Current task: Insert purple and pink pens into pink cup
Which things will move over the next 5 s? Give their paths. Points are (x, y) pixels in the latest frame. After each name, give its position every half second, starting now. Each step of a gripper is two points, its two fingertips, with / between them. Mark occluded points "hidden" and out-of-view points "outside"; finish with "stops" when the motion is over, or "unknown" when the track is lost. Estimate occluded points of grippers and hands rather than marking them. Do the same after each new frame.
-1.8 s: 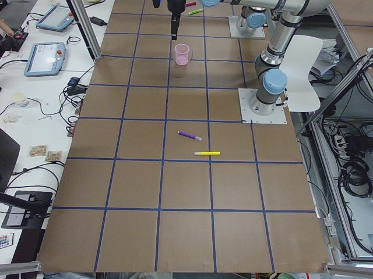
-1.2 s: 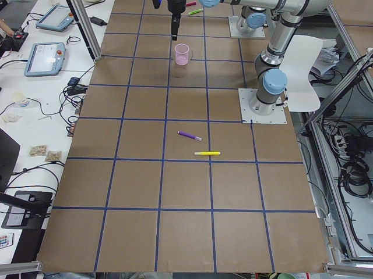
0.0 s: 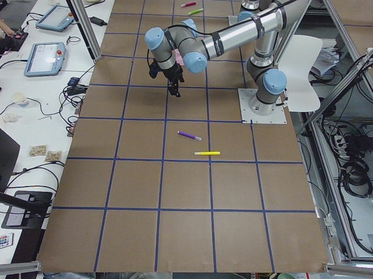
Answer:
purple pen: (189, 135) (189, 135) (189, 135) (189, 135) (189, 135) (189, 136) (189, 136) (189, 136) (187, 136) (184, 137) (181, 125)
pink pen: (189, 5) (189, 5) (189, 5) (189, 5) (189, 5) (189, 5) hidden hidden hidden (171, 3) (176, 18)
robot's left gripper: (179, 97)/(183, 84) (180, 123)/(184, 110) (174, 135)/(180, 123) (176, 137)/(183, 125) (177, 138)/(184, 126) (179, 140)/(185, 128) (180, 140)/(186, 129) (180, 139)/(183, 133) (179, 137)/(181, 134) (176, 134)/(177, 132) (170, 122)/(171, 119)
robot's right gripper: outside outside outside (194, 0)/outside (194, 5)/(189, 0) (193, 5)/(191, 4) (195, 5)/(194, 4) outside outside (178, 0)/outside (182, 15)/(180, 14)

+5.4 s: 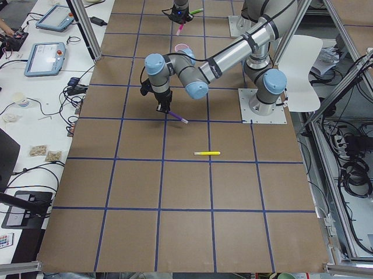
purple pen: (178, 117) (176, 110) (174, 103) (172, 97) (171, 81) (170, 64) (171, 51) (174, 42) (177, 40) (179, 43) (181, 46)
pink pen: (180, 28) hidden hidden hidden hidden (181, 50) stops
robot's left gripper: (167, 113)/(168, 110) (164, 102)/(166, 99) (163, 94)/(164, 92) (162, 91)/(163, 89) (161, 85)/(162, 83) (161, 66)/(162, 64) (163, 41)/(164, 38) (166, 30)/(167, 28) (169, 34)/(170, 32) (173, 37)/(174, 35) (174, 40)/(175, 38)
robot's right gripper: (186, 23)/(183, 22) (189, 32)/(186, 31) (188, 36)/(185, 35) (187, 38)/(184, 37) (190, 37)/(177, 33) (182, 23)/(173, 14) (177, 5)/outside outside outside outside outside

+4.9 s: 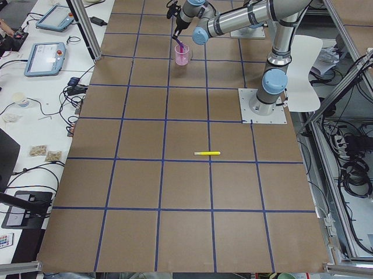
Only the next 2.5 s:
purple pen: (181, 46) (182, 49) (181, 52) stops
robot's left gripper: (174, 39)/(175, 37) (175, 42)/(176, 40) (170, 43)/(175, 33) (163, 39)/(168, 28) (174, 41)/(177, 30) (176, 44)/(178, 32)

